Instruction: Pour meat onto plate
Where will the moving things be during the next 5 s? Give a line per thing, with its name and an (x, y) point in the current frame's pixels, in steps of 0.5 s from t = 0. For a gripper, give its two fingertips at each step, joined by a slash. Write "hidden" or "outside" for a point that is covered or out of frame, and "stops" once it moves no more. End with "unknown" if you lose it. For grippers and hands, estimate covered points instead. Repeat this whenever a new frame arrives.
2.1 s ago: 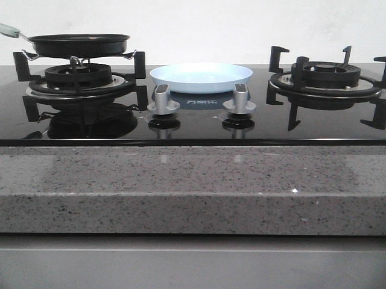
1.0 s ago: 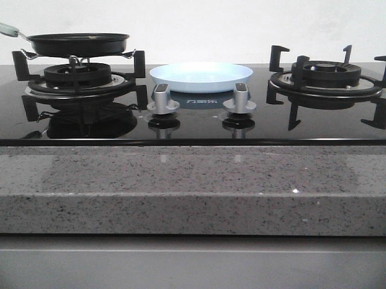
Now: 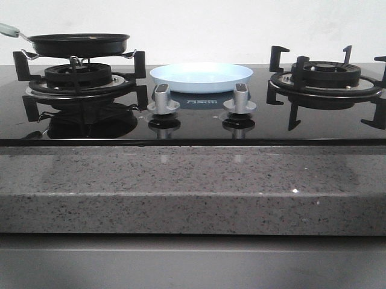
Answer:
light blue plate: (201, 78) (201, 78) (201, 78) (201, 78) (201, 78) (199, 78) (201, 58) (205, 25) (198, 54) (201, 82) (201, 85)
robot's right gripper: outside outside outside (254, 16)/(283, 18) (241, 45)/(265, 48) (229, 72)/(250, 75) (237, 74)/(239, 74) (252, 5)/(254, 5) (257, 19)/(259, 20) (259, 62)/(261, 62) (258, 62)/(260, 62)

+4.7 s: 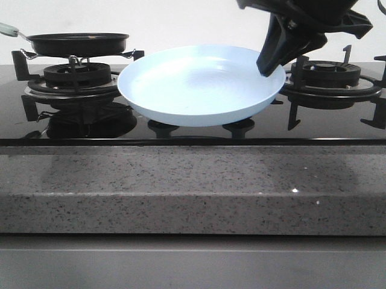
black frying pan: (77, 45) (77, 45) (77, 45) (77, 45) (77, 45) (78, 43) (80, 41) (89, 10) (142, 1) (157, 7) (157, 7)
brown meat slices: hidden hidden hidden hidden hidden hidden (84, 40) hidden hidden (162, 16) (175, 41)

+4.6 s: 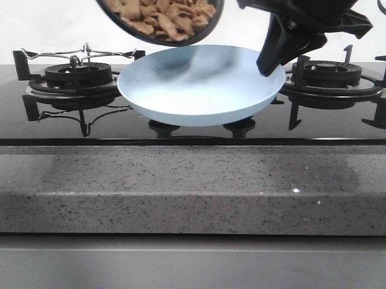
black frying pan: (159, 8) (157, 7) (156, 5) hidden hidden (71, 23) (76, 36) (79, 45) stops
brown meat slices: (162, 16) (178, 45) (194, 75) (203, 93) (203, 93) (203, 93) (203, 93) (203, 93) (203, 93) (203, 93) (204, 87)

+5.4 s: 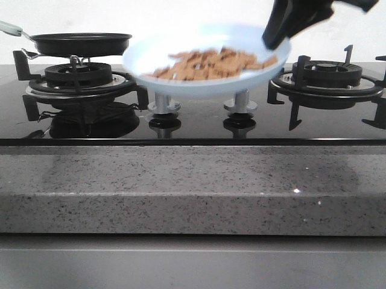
light blue plate: (206, 61) (208, 66) (207, 74) (201, 85) stops
brown meat slices: (209, 66) (208, 69) (207, 75) (203, 85) stops
robot's right gripper: (265, 38)/(267, 39) (277, 19)/(278, 20) (251, 71)/(252, 71) (241, 61)/(260, 69) outside outside outside outside outside stops

